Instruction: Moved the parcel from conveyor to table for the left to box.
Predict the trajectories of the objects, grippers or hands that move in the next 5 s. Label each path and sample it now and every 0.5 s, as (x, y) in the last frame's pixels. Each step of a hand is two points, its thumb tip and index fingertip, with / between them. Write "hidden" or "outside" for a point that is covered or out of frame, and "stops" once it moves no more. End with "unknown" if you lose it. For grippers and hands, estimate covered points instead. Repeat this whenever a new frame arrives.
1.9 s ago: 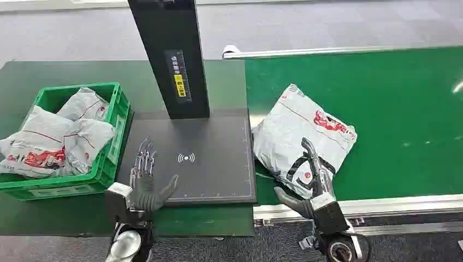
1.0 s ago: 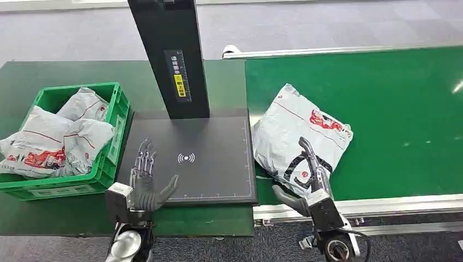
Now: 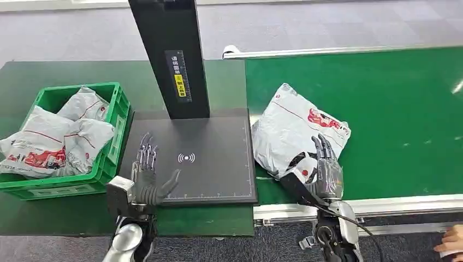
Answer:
white plastic parcel with red and black print: (299, 138) (298, 138) (300, 139) (302, 140) (308, 131) (285, 120) (242, 112) (199, 104) (177, 101) (176, 127) (172, 138)
left robot hand: (179, 170)/(149, 133) (181, 159)/(153, 122) (181, 159)/(152, 123) (178, 159)/(150, 124) (173, 160)/(143, 126) (167, 158)/(132, 124) (160, 154)/(122, 121) (153, 150)/(111, 117) (146, 152)/(103, 115) (137, 164)/(97, 122) (128, 172)/(85, 131)
right robot hand: (278, 177)/(313, 137) (294, 168)/(324, 151) (296, 168)/(318, 162) (298, 166)/(314, 166) (304, 157)/(319, 153) (290, 152)/(304, 143) (260, 154)/(271, 139) (230, 155)/(238, 136) (208, 164)/(217, 131) (219, 165)/(236, 115) (255, 162)/(282, 106)

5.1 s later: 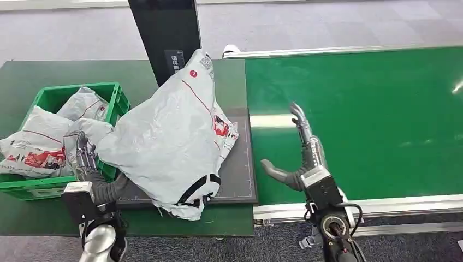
white plastic parcel with red and black print: (171, 139) (169, 142) (165, 143) (159, 142) (154, 141) (156, 149) (157, 155) (160, 160) (173, 166) (183, 171) (185, 176)
left robot hand: (126, 173)/(82, 132) (124, 174)/(82, 129) (115, 170)/(75, 124) (98, 159)/(56, 117) (74, 133)/(23, 94) (70, 101)/(9, 72) (89, 105)/(30, 65) (114, 113)/(62, 66) (165, 141)/(138, 96) (206, 164)/(200, 121) (208, 166)/(204, 132)
right robot hand: (263, 161)/(292, 104) (294, 169)/(334, 113) (310, 181)/(355, 126) (307, 181)/(351, 125) (307, 180)/(351, 124) (309, 182)/(354, 127) (310, 182)/(355, 128) (311, 181)/(355, 126) (308, 173)/(352, 117) (305, 166)/(348, 109) (303, 165)/(343, 109)

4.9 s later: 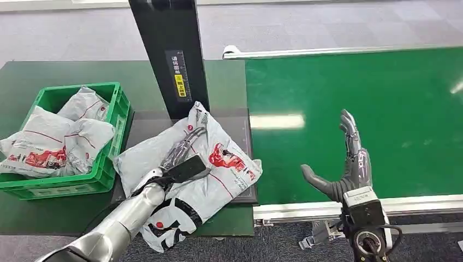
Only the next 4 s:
white plastic parcel with red and black print: (185, 175) (187, 179) (176, 145) (143, 112) (106, 109) (69, 107) (48, 110) (53, 116) (55, 117)
left robot hand: (209, 169)/(205, 130) (202, 153)/(203, 142) (158, 107)/(162, 102) (106, 80)/(113, 75) (73, 75)/(77, 70) (41, 70)/(42, 65) (23, 70)/(20, 65) (29, 77)/(21, 71) (38, 80)/(29, 74)
right robot hand: (303, 166)/(344, 110) (301, 161)/(342, 105) (305, 163)/(347, 109) (305, 174)/(349, 121) (307, 175)/(351, 122) (308, 176)/(354, 123) (309, 177)/(356, 124) stops

